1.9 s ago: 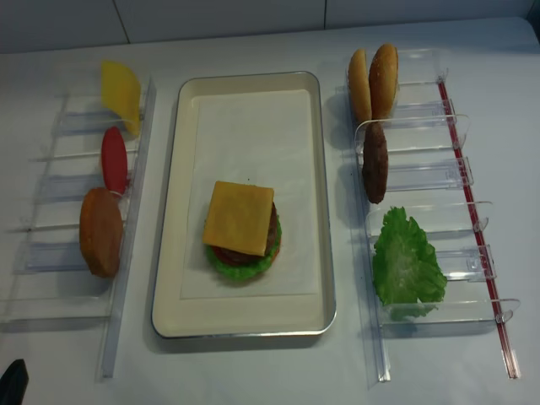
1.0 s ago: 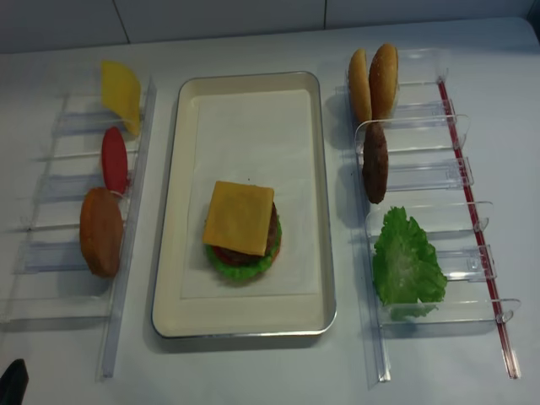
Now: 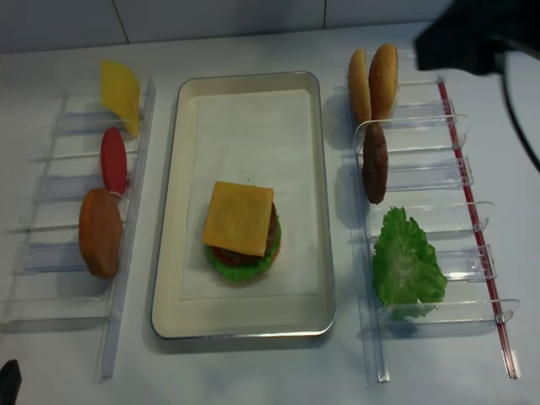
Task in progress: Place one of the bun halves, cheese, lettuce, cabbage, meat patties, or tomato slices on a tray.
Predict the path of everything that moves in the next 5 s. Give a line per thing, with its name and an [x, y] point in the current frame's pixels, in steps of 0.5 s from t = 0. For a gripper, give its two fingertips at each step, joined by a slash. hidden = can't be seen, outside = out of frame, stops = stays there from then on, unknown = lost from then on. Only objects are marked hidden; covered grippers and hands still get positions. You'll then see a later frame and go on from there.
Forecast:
sesame bun top: [360, 88] [360, 88] [360, 88] [360, 88] [360, 88] [361, 87] [362, 87] [364, 40] [367, 5] [391, 71] [350, 150]
right gripper: [417, 56]/[469, 64] [342, 28]/[398, 15] [329, 50]/[378, 45] [336, 74]/[379, 68] [343, 74]/[375, 75] [343, 76]/[374, 82] [349, 78]/[374, 82] outside outside [382, 56]/[402, 56] [341, 133]/[364, 139]

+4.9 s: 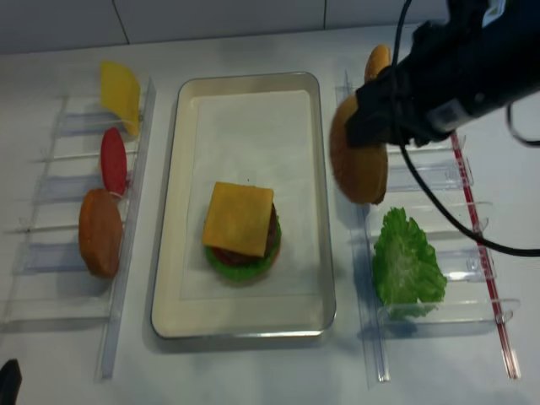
sesame bun top: [359, 149] [305, 153] [251, 157] [229, 186] [232, 200] [233, 203] [235, 206] [239, 207] [242, 207] stops
right gripper: [348, 133]/[371, 138] [302, 131]/[323, 141] [256, 129]/[275, 143] [235, 158]/[254, 172] [236, 172]/[256, 186] [237, 175]/[256, 188] [238, 177]/[257, 191] [234, 171]/[269, 190] [240, 174]/[273, 184] [252, 176]/[283, 178] [293, 117]/[329, 103]

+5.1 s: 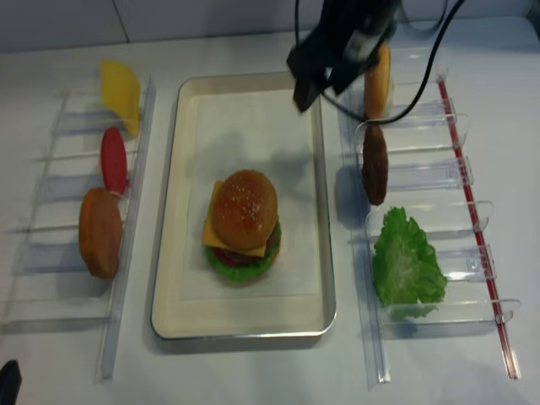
right gripper: [300, 106]/[337, 89] [359, 16]/[392, 16] [479, 150]/[499, 169] [532, 280]/[537, 294] outside outside outside outside outside outside outside

